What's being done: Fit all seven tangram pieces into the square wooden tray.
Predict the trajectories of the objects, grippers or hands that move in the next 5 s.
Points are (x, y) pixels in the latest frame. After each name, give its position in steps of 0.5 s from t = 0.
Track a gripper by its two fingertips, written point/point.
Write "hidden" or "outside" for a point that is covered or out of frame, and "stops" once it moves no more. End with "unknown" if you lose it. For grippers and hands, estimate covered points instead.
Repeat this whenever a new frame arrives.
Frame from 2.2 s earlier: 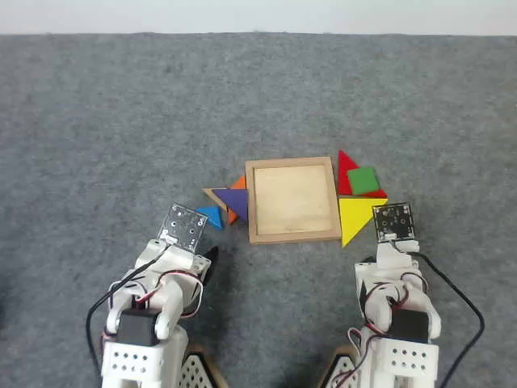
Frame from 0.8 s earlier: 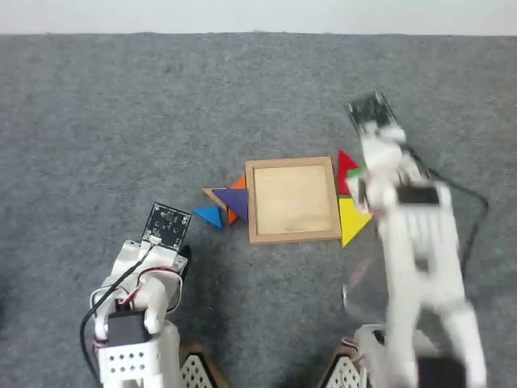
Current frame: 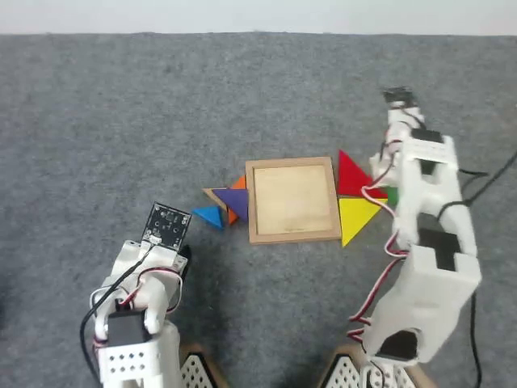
red triangle: (355, 180) (355, 180) hidden hidden hidden (371, 170) hidden hidden (373, 167) (375, 167) (376, 161)
right gripper: (386, 185)/(404, 179) (360, 179)/(380, 171) (352, 192)/(372, 176) (347, 197)/(368, 178) (351, 193)/(372, 175) (363, 183)/(382, 170) (364, 179)/(383, 166) (357, 177)/(377, 163) (358, 175)/(378, 163) (361, 171)/(383, 162) (364, 158)/(385, 160)

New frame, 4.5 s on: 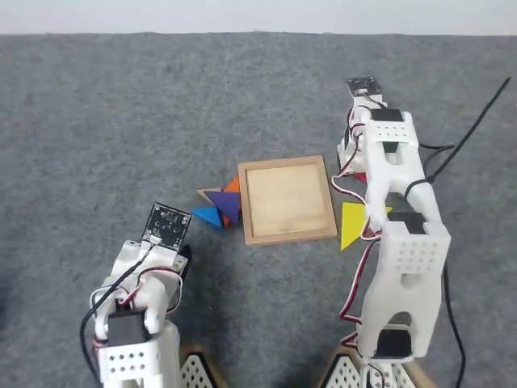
red triangle: (375, 167) (376, 161) (376, 155) (377, 149) (382, 147) (384, 153) (385, 156) (385, 158) (390, 155) (392, 150) (392, 150)
right gripper: (361, 171)/(383, 162) (364, 158)/(385, 160) (368, 146)/(388, 157) (371, 134)/(390, 155) (377, 137)/(398, 157) (370, 146)/(398, 158) (366, 152)/(397, 161) (365, 155)/(397, 165) (368, 160)/(402, 166) (385, 134)/(399, 155) (385, 137)/(401, 154)

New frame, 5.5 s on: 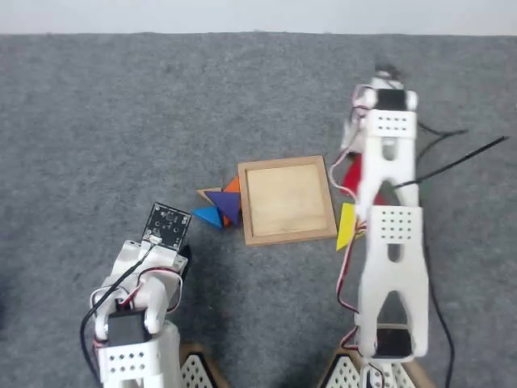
red triangle: (365, 183) (365, 184) (365, 185) (364, 187) (363, 187) (363, 187) (364, 188) (365, 190) (365, 190) (367, 191) (370, 192)
right gripper: (353, 158)/(382, 164) (354, 169)/(381, 168) (354, 181)/(380, 173) (355, 192)/(379, 177) (348, 188)/(374, 174) (344, 189)/(371, 175) (343, 195)/(370, 181) (343, 197)/(371, 185) (343, 196)/(371, 186) (347, 192)/(374, 184) (351, 187)/(378, 181)

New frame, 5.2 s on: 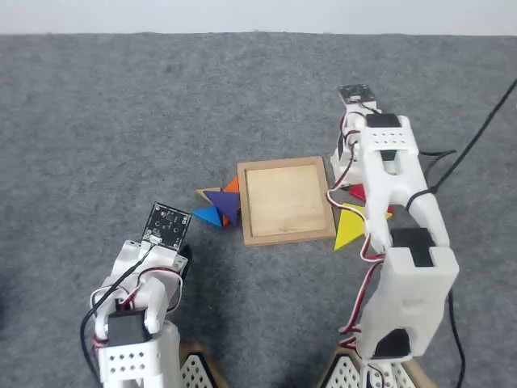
red triangle: (371, 192) (372, 195) (372, 196) (374, 200) (374, 199) (376, 199) (378, 199) stops
right gripper: (353, 185)/(380, 179) (355, 188)/(383, 187) (355, 188)/(383, 187) (347, 200)/(377, 193) (350, 209)/(378, 194) (349, 209)/(381, 195) (348, 210)/(383, 195) (353, 205)/(386, 192) (354, 203)/(385, 191) (361, 196)/(389, 186) (355, 209)/(387, 196)

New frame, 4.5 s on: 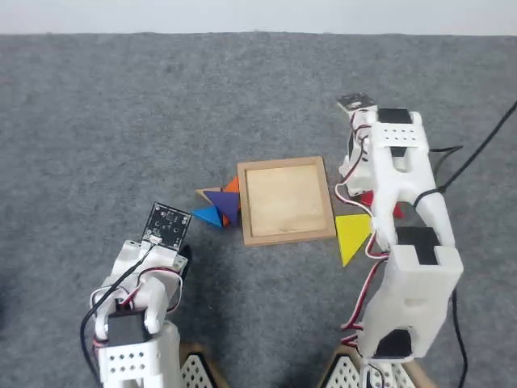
red triangle: (380, 199) (380, 199) (381, 198) (383, 192) (380, 184) (375, 181) (375, 182) (376, 183) (376, 182) (373, 178) (369, 173)
right gripper: (361, 196)/(389, 186) (355, 209)/(387, 196) (354, 209)/(386, 197) (361, 203)/(389, 194) (363, 181)/(388, 181) (359, 169)/(383, 176) (352, 177)/(380, 183) (353, 178)/(382, 184) (355, 175)/(383, 179) (357, 167)/(382, 176) (359, 159)/(380, 173)

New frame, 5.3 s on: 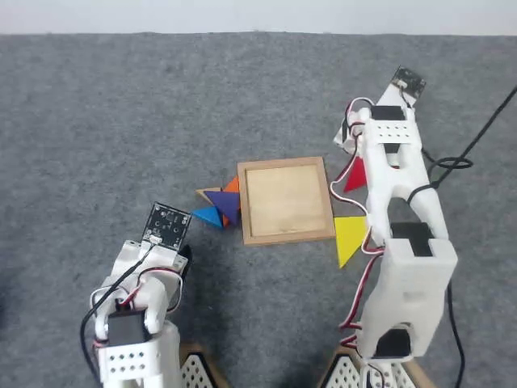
red triangle: (367, 171) (367, 169) (368, 169) (370, 173) (375, 176) (357, 172) hidden hidden (279, 184) (280, 182) (282, 179)
right gripper: (359, 154)/(380, 171) (359, 154)/(378, 175) (356, 151)/(377, 174) (355, 159)/(377, 176) (354, 171)/(378, 177) (333, 168)/(360, 168) (301, 183)/(313, 169) (288, 194)/(292, 173) (288, 188)/(292, 166) (292, 183)/(296, 162) (300, 183)/(303, 165)

